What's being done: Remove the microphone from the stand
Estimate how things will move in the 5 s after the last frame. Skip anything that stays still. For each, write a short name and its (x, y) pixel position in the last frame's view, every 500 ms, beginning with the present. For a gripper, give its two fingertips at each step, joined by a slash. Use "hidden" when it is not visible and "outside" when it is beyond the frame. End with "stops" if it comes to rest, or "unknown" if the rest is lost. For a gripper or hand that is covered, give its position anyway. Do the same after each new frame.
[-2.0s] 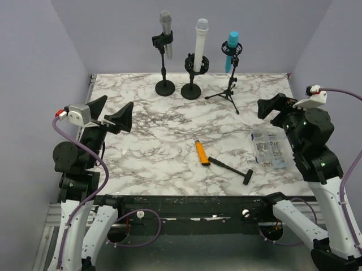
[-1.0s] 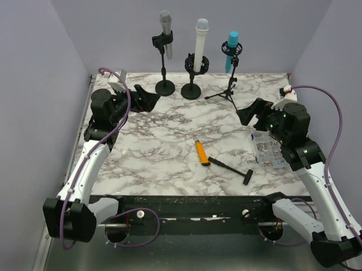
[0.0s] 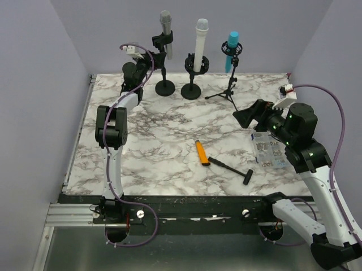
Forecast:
silver microphone: (167, 34) (167, 34) (166, 34) (167, 38) (168, 60) (173, 89) (172, 102) (181, 106) stops
black round-base stand with clip: (164, 68) (164, 68) (165, 68) (165, 72) (167, 92) (171, 119) (172, 132) (175, 133) stops
robot's left gripper: (152, 53)/(163, 52) (158, 55)/(165, 54) (164, 56)/(166, 56) (164, 59)/(167, 59) (164, 82)/(167, 82) (170, 110)/(173, 111) (169, 121)/(172, 121) (163, 123)/(180, 126) (155, 132)/(172, 139) (144, 129)/(161, 133) (149, 116)/(164, 124)
robot's right gripper: (235, 112)/(252, 114) (235, 110)/(252, 112) (235, 110)/(252, 112) (234, 112)/(251, 114) (232, 118)/(248, 119) (222, 123)/(237, 123) (194, 133)/(210, 128) (189, 110)/(207, 106) (172, 108)/(195, 104) (174, 98)/(195, 96) (175, 97)/(189, 94)

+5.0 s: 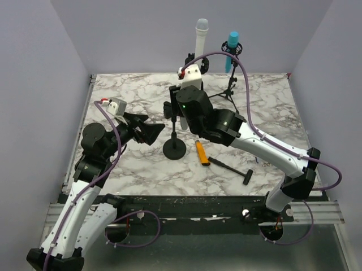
silver microphone: (183, 107) (184, 106) (184, 105) (184, 102) (187, 86) (231, 92) (215, 133) (195, 150) (181, 158) (166, 170) (153, 170)
robot's left gripper: (149, 116)/(164, 124) (150, 109)/(163, 118) (165, 104)/(177, 119) (171, 108)/(178, 116) (172, 109)/(175, 113) (166, 109)/(179, 123) (154, 107)/(169, 124) (175, 140)/(183, 154) (189, 149)/(194, 155) (180, 162)/(183, 164) (150, 171)/(155, 169)
robot's right gripper: (175, 97)/(189, 94) (176, 99)/(188, 93) (174, 100)/(186, 93) (175, 101)/(186, 94) (179, 81)/(192, 75) (225, 82)/(241, 80) (213, 120)/(225, 116) (191, 141)/(200, 137) (184, 142)/(191, 138) (186, 141)/(201, 134) (195, 136)/(211, 129)

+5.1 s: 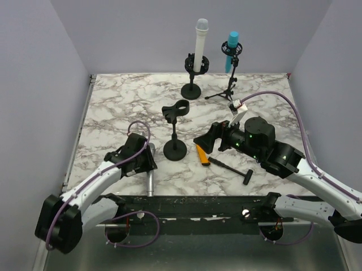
silver microphone: (150, 169) (155, 166) (158, 163) stops
robot's left gripper: (151, 168)/(156, 167) (155, 163)/(161, 162) (152, 163)/(163, 162) (150, 158)/(163, 157) (149, 124)/(165, 136) (161, 101)/(176, 115) (168, 98)/(180, 106) (173, 100)/(179, 103) (173, 112)/(177, 114) (165, 118)/(179, 122) (170, 109)/(185, 120)
robot's right gripper: (195, 138)/(211, 131) (197, 139)/(214, 132) (197, 142)/(214, 135) (190, 149)/(206, 143) (189, 145)/(204, 138) (186, 141)/(202, 135) (187, 142)/(202, 136) (189, 142)/(205, 136) (189, 144)/(204, 139) (190, 145)/(206, 139) (192, 146)/(208, 140)

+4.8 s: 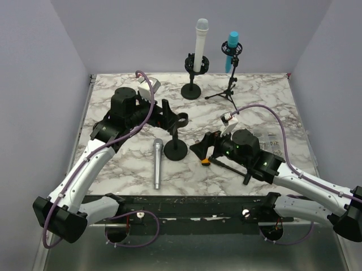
black round-base stand with clip: (176, 138) (176, 137) (176, 137) (174, 116) (164, 83) (163, 79) stops
robot's left gripper: (164, 110)/(179, 117) (174, 116)/(185, 127) (176, 120)/(181, 124) (172, 101)/(178, 104) (157, 67)/(163, 68) (155, 66)/(161, 67) (149, 54)/(167, 57) (148, 75)/(167, 79) (150, 93)/(167, 98) (157, 96)/(174, 103) (157, 96)/(174, 103)
robot's right gripper: (191, 146)/(207, 140) (197, 146)/(213, 140) (199, 147)/(215, 141) (201, 146)/(218, 143) (204, 139)/(224, 137) (205, 134)/(225, 133) (205, 133)/(225, 132) (202, 132)/(222, 132) (198, 95)/(218, 97) (199, 52)/(219, 55) (191, 48)/(210, 49)

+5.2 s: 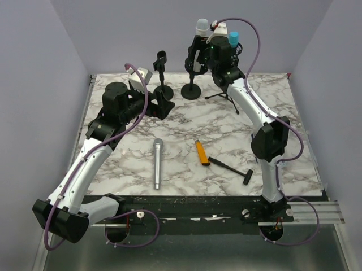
white microphone: (200, 45) (199, 42) (202, 42) (204, 69) (200, 100) (199, 114) (199, 122) (200, 125) (195, 133) (178, 135) (169, 134)
robot's left gripper: (157, 96)/(174, 103) (157, 96)/(174, 103) (157, 95)/(174, 103) (162, 96)/(177, 103) (176, 103)/(187, 108) (191, 118)/(199, 119) (191, 132)/(200, 133) (197, 131)/(204, 132) (192, 132)/(200, 134) (178, 131)/(185, 132) (172, 127)/(184, 129)
robot's right gripper: (190, 49)/(206, 50) (193, 49)/(201, 49) (195, 39)/(203, 38) (200, 70)/(206, 70) (197, 115)/(202, 115) (195, 119)/(198, 120) (193, 124)/(195, 126) (196, 125)/(198, 126) (196, 124)/(202, 128) (199, 123)/(208, 127) (203, 125)/(214, 129)

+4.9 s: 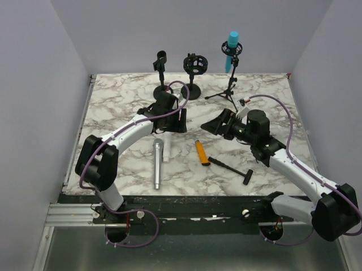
white microphone: (169, 134) (169, 133) (170, 134) (171, 133) (174, 132) (174, 133) (154, 147) (145, 156) (145, 158) (146, 160) (147, 161)
robot's left gripper: (174, 129)/(186, 131) (165, 124)/(177, 125) (166, 130)/(175, 131) (170, 130)/(176, 130) (173, 131)/(178, 131) (179, 121)/(184, 122) (154, 142)/(159, 142) (143, 149)/(149, 149) (144, 153)/(149, 153) (144, 155)/(151, 155) (145, 156)/(154, 154)
robot's right gripper: (202, 125)/(213, 129) (204, 127)/(216, 130) (207, 128)/(219, 132) (209, 128)/(222, 132) (214, 127)/(227, 130) (214, 127)/(228, 130) (210, 126)/(224, 129) (207, 126)/(221, 129) (207, 127)/(221, 130) (206, 128)/(219, 131) (205, 131)/(219, 134)

